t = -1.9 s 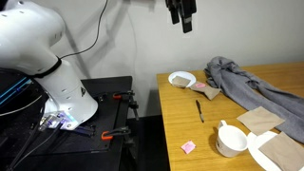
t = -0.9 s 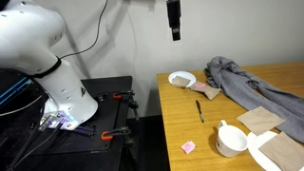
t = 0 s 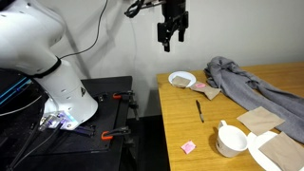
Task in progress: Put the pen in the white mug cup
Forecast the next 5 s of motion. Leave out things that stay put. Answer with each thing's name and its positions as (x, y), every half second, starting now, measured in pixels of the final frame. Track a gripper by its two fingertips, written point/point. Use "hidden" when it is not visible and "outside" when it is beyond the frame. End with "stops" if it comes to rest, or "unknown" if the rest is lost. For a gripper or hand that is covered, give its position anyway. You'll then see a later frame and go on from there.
gripper: (169, 51)/(181, 41) (170, 60)/(186, 52) (170, 74)/(188, 68) (178, 85)/(196, 80) (180, 88)/(198, 83) (181, 90)/(199, 86) (181, 94)/(199, 91) (182, 97)/(199, 97) (184, 103)/(201, 102) (189, 109)/(205, 107) (192, 109)/(209, 107)

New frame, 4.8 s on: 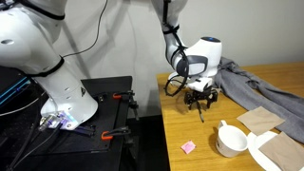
black and gray pen: (200, 111) (200, 111) (200, 111) (200, 111) (205, 103) (212, 95) (225, 93) (236, 93) (240, 92) (240, 92) (241, 96)
gripper: (191, 109)/(208, 107) (193, 109)/(209, 107) (197, 111)/(204, 111) (199, 111)/(201, 111) (205, 104)/(206, 103) (211, 94)/(212, 94) (223, 93)/(225, 92) (234, 92)/(236, 92) (239, 93)/(241, 93) (238, 91)/(241, 91) (238, 94)/(241, 94)

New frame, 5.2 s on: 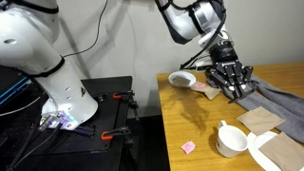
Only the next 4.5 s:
black and gray pen: (241, 97) (246, 108) (242, 120) (237, 130) (235, 139) (232, 145) (227, 142) (230, 145) (228, 143) (228, 143)
gripper: (238, 99)/(242, 98) (244, 109)/(248, 109) (238, 122)/(241, 122) (233, 131)/(236, 131) (231, 134)/(235, 134) (224, 135)/(238, 136) (223, 128)/(249, 128) (232, 110)/(265, 109) (235, 89)/(274, 86) (232, 83)/(271, 79)

